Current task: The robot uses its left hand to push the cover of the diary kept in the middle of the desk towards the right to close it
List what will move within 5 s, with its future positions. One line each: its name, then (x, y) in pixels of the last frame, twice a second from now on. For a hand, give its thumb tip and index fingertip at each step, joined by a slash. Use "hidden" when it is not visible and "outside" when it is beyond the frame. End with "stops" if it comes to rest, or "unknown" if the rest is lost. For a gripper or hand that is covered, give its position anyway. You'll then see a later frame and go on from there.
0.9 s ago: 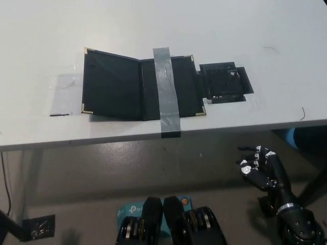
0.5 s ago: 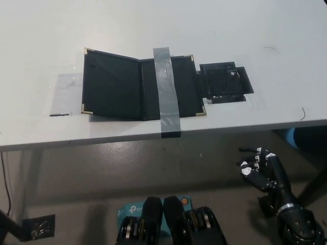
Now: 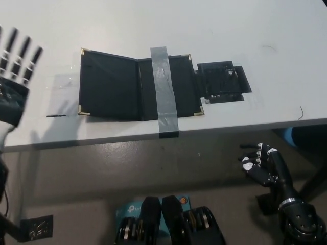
black USC diary: (141, 86) (141, 86) (141, 86) (143, 86) (147, 83) (159, 81) (170, 81) (175, 85) (179, 85) (171, 86) (169, 86)
left robot hand: (0, 48)/(0, 28) (2, 79)/(38, 74) (23, 82)/(59, 90) (50, 76)/(73, 89) (95, 72)/(108, 85) (113, 87)/(124, 81) (149, 88)/(144, 82) (188, 110)/(166, 94) (197, 134)/(177, 102) (236, 107)/(216, 77) (166, 104)/(160, 89)
right robot hand: (239, 159)/(241, 146) (241, 158)/(242, 145) (241, 155)/(242, 143) (240, 153)/(242, 140) (240, 152)/(241, 138) (241, 152)/(242, 138) (242, 162)/(243, 150) (241, 160)/(245, 148) (244, 175)/(250, 148) (239, 183)/(236, 168) (236, 186)/(231, 173)

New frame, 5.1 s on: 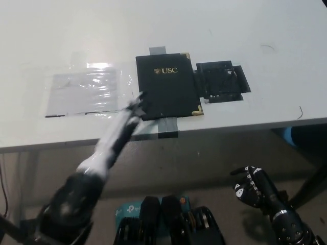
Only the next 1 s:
left robot hand: (147, 105)/(144, 93) (12, 182)/(30, 184) outside
right robot hand: (236, 186)/(231, 174) (239, 179)/(235, 167) (241, 162)/(242, 149)

